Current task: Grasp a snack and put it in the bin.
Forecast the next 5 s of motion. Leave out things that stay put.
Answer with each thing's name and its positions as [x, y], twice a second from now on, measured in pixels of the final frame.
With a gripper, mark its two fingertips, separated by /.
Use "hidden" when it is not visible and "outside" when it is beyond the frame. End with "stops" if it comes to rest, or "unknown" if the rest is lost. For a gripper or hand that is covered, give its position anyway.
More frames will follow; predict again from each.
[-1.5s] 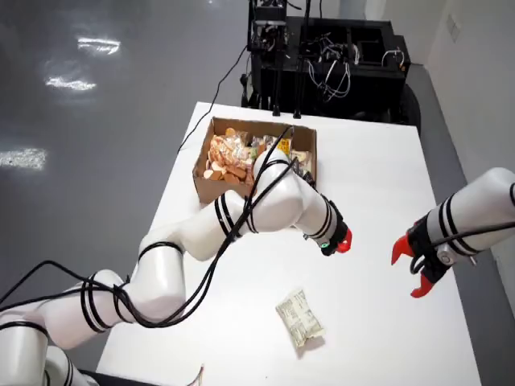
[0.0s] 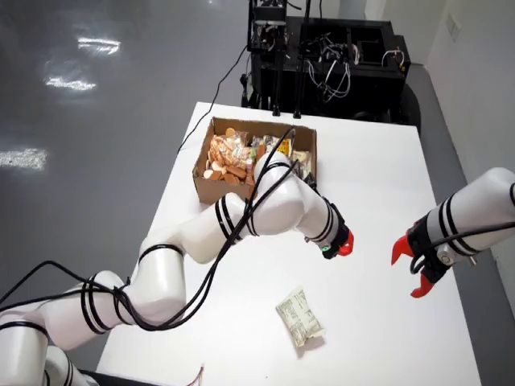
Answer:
left gripper: [348, 253]/[352, 250] [348, 253]/[352, 250] [348, 253]/[352, 250] [348, 253]/[352, 250] [347, 254]/[351, 251] [344, 258]/[348, 254] [326, 272]/[333, 264] [299, 295]/[317, 277] [287, 315]/[312, 293] [291, 329]/[314, 306] [289, 332]/[309, 311]

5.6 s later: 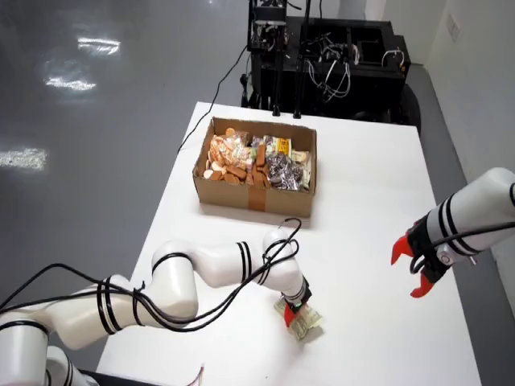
pale printed snack packet: [298, 315] [293, 264] [289, 213] [284, 162] [278, 150] [276, 183] [276, 183] [276, 183] [276, 183] [276, 183] hidden
left gripper: [288, 327]/[302, 314] [284, 275]/[295, 263] [279, 223]/[288, 211] [274, 170]/[282, 159] [270, 158]/[278, 143] [271, 163]/[280, 143] [292, 207]/[299, 195] [314, 252]/[318, 247] [316, 279]/[320, 276] [314, 302]/[318, 299] [310, 294]/[314, 292]

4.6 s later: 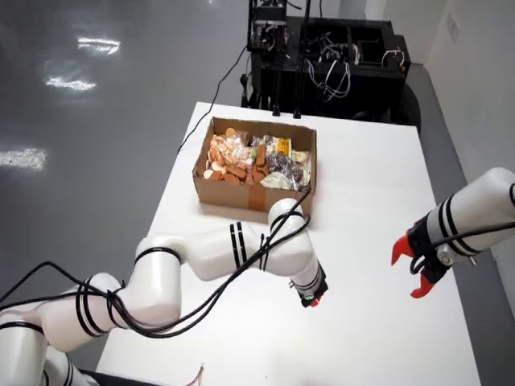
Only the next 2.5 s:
left gripper: [314, 306]/[317, 304] [309, 291]/[313, 288] [305, 276]/[308, 273] [305, 262]/[309, 258] [326, 251]/[330, 248] [339, 244]/[343, 241]

